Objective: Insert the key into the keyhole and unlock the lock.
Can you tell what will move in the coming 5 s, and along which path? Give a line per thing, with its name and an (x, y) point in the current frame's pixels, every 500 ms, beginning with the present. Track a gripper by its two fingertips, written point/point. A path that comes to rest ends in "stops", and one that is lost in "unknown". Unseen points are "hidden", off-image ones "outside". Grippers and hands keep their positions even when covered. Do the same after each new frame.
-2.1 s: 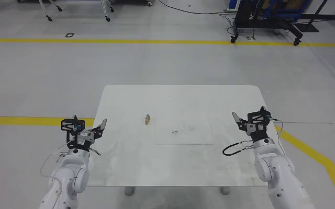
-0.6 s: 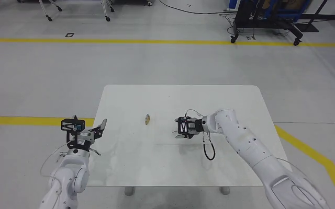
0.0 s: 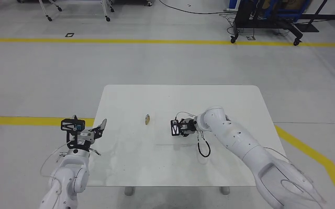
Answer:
small silver key: hidden hidden (174, 129) (174, 130) (177, 132) (181, 139) (182, 140) (183, 136) (183, 133) (180, 130) (178, 127)
white sheet of paper: (184, 130) (185, 133) (187, 136) (188, 137) (190, 138) (194, 142) stops
robot's left gripper: (76, 117)/(109, 121) (76, 117)/(109, 121) (76, 117)/(109, 121) (80, 115)/(113, 120) (121, 113)/(148, 131) (144, 116)/(164, 138) (150, 121)/(168, 143) (152, 124)/(169, 144) (150, 121)/(169, 141) (138, 114)/(161, 133) (140, 117)/(159, 135)
robot's right gripper: (175, 133)/(174, 128) (173, 131)/(173, 131) (174, 131)/(174, 131) (174, 131)/(174, 131) (179, 132)/(179, 132) (182, 140)/(182, 140) (181, 140)/(181, 140) (180, 140)/(180, 140) (183, 134)/(183, 134) (177, 129)/(177, 129) (176, 129)/(176, 129)

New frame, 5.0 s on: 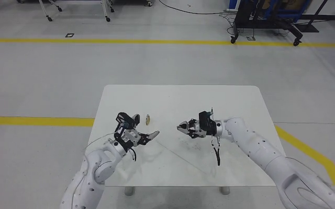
small silver key: (178, 127) (171, 127) (167, 126) (164, 125) (163, 124) stops
robot's left gripper: (139, 116)/(160, 135) (146, 120)/(150, 131) (151, 123)/(153, 136) (160, 127)/(160, 130) (160, 126)/(160, 126) stops
robot's right gripper: (177, 129)/(177, 129) (168, 128)/(168, 127) (165, 130)/(165, 129) (163, 125)/(163, 125) (161, 125)/(161, 125) (161, 122)/(161, 122) stops

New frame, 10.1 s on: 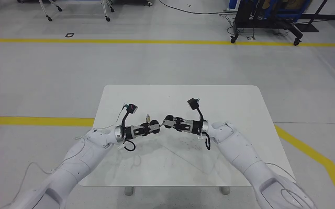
small silver key: (163, 124) (162, 126) (169, 121) (176, 115) (180, 112) (180, 112) (180, 112) (180, 110) (179, 104) (176, 100) (168, 103)
brass padlock: (148, 120) (148, 120) (148, 120) (148, 120) (148, 120) (147, 119) (153, 119) (163, 119) (165, 116) (168, 115) (169, 116)
robot's left gripper: (160, 125)/(160, 126) (160, 125)/(160, 125) (159, 124)/(159, 126) (138, 109)/(148, 117) (140, 114)/(156, 123) (148, 117)/(148, 118) (150, 114)/(150, 114) (158, 122)/(158, 122) (155, 112)/(155, 112) (163, 113)/(163, 113) (165, 114)/(164, 114)
robot's right gripper: (163, 122)/(164, 121) (163, 125)/(163, 124) (166, 122)/(166, 122) (182, 111)/(182, 111) (182, 111)/(182, 111) (182, 111)/(182, 111) (182, 111)/(182, 111) (182, 111)/(182, 111) (182, 111)/(182, 111) (178, 98)/(178, 98) (170, 102)/(170, 102)

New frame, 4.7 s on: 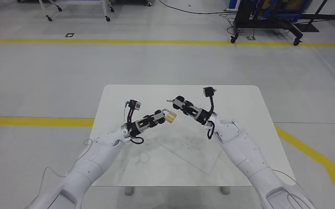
small silver key: (171, 101) (165, 105) (162, 107) (162, 106) (166, 102) (175, 99) (182, 99) (185, 101) (182, 103) (180, 105) (182, 109)
brass padlock: (170, 116) (169, 117) (167, 117) (167, 117) (166, 116) (164, 112) (164, 107) (164, 104) (165, 103) (167, 103) (172, 109)
robot's left gripper: (164, 114)/(164, 114) (164, 114)/(163, 114) (163, 113)/(163, 113) (163, 113)/(163, 113) (161, 112)/(161, 112) (158, 110)/(158, 110) (162, 107)/(162, 107) (159, 99)/(158, 98) (160, 98)/(160, 98) (162, 100)/(162, 99) (169, 108)/(168, 107)
robot's right gripper: (173, 100)/(173, 100) (168, 104)/(168, 104) (165, 106)/(165, 106) (164, 106)/(164, 106) (167, 102)/(167, 102) (183, 98)/(183, 98) (183, 100)/(183, 100) (190, 102)/(190, 102) (184, 105)/(184, 105) (184, 104)/(184, 104) (182, 108)/(182, 109)

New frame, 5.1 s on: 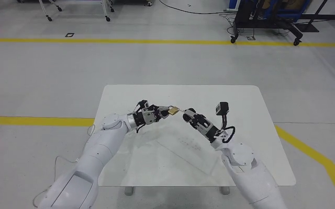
small silver key: (183, 111) (187, 113) (186, 119) (184, 120) (182, 118) (184, 116) (185, 115) (189, 111) (190, 109) (187, 107) (184, 106)
brass padlock: (173, 110) (174, 111) (175, 111) (175, 112) (175, 112) (176, 112) (176, 112) (176, 115) (177, 119) (178, 121) (178, 122)
robot's left gripper: (169, 108)/(169, 108) (170, 109)/(170, 108) (171, 109)/(170, 109) (171, 109)/(171, 109) (171, 110)/(170, 109) (170, 110)/(170, 110) (170, 109)/(170, 109) (170, 113)/(170, 112) (171, 115)/(171, 115) (172, 118)/(172, 118) (173, 119)/(173, 119)
robot's right gripper: (185, 110)/(185, 110) (191, 113)/(191, 113) (192, 118)/(192, 118) (184, 120)/(184, 120) (184, 117)/(184, 117) (185, 115)/(185, 116) (190, 115)/(190, 115) (200, 110)/(200, 111) (192, 109)/(192, 109) (194, 105)/(194, 105) (184, 106)/(184, 106)

